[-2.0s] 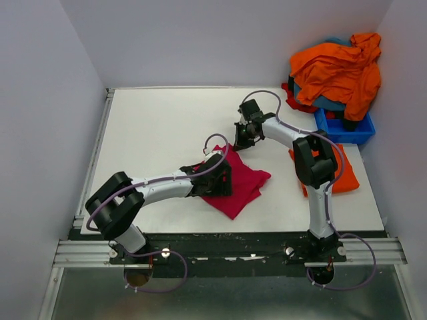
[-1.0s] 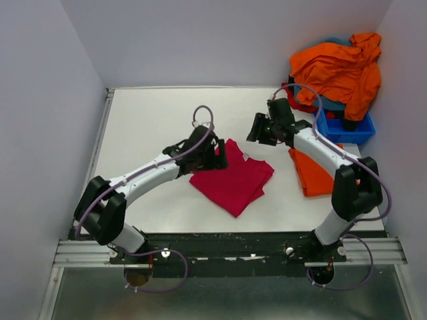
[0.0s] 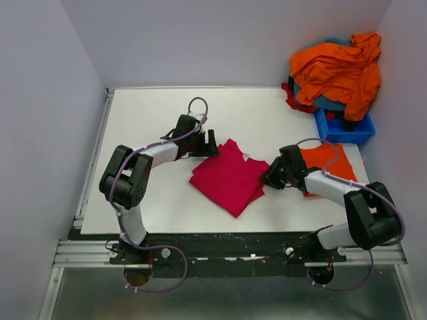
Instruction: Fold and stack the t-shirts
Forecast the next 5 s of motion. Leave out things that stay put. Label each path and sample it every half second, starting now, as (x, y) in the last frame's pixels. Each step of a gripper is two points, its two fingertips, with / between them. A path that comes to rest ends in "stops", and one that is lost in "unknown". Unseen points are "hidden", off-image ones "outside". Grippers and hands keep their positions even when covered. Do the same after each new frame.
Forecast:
crimson t-shirt: (232, 178) (234, 173) (236, 171) (236, 171) (236, 171) (236, 171) (241, 166) (268, 162) (310, 163) (331, 170) (335, 168)
robot's left gripper: (205, 153)/(219, 153) (206, 153)/(219, 152) (204, 146)/(217, 144) (211, 146)/(220, 145) (220, 148)/(221, 148) (215, 152)/(215, 152) (213, 150)/(213, 150) (244, 151)/(244, 151) (293, 165)/(293, 165) (314, 169)/(314, 169) (323, 167)/(323, 167)
robot's right gripper: (261, 178)/(264, 181) (265, 162)/(265, 162) (266, 163)/(266, 163) (266, 163)/(266, 163) (266, 162)/(266, 162) (264, 157)/(264, 157) (265, 151)/(265, 151) (297, 144)/(297, 144) (349, 145)/(349, 145) (363, 150)/(363, 150) (366, 147)/(366, 147)

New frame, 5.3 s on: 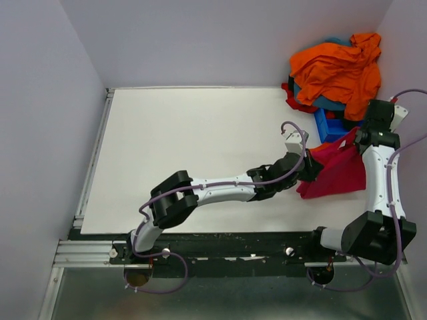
crimson t-shirt: (338, 167) (335, 163) (328, 165) (326, 165) (326, 165) (326, 165) (326, 165) (324, 165) stops
robot's left gripper: (322, 165)/(322, 165) (314, 156)/(314, 156) (301, 143)/(316, 141) (276, 149)/(293, 147) (290, 143)/(290, 143) (308, 144)/(308, 144) (299, 155)/(299, 155) (299, 144)/(299, 144) (282, 142)/(282, 142) (275, 139)/(275, 139) (258, 151)/(258, 151)
robot's right gripper: (369, 146)/(369, 146) (366, 141)/(366, 141) (343, 136)/(360, 145) (357, 135)/(359, 136) (358, 162)/(358, 162) (350, 181)/(350, 181) (354, 168)/(354, 168) (320, 167)/(320, 167) (318, 180)/(318, 180) stops

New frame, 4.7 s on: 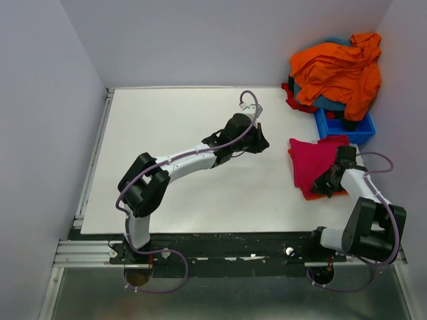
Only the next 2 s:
robot's left gripper: (269, 144)/(269, 144) (246, 153)/(246, 153) (185, 163)/(205, 163) (175, 168)/(195, 167) (174, 165)/(194, 165)
robot's right gripper: (313, 191)/(313, 191) (310, 171)/(310, 171) (277, 159)/(295, 164) (268, 165)/(287, 167) (266, 161)/(285, 164)

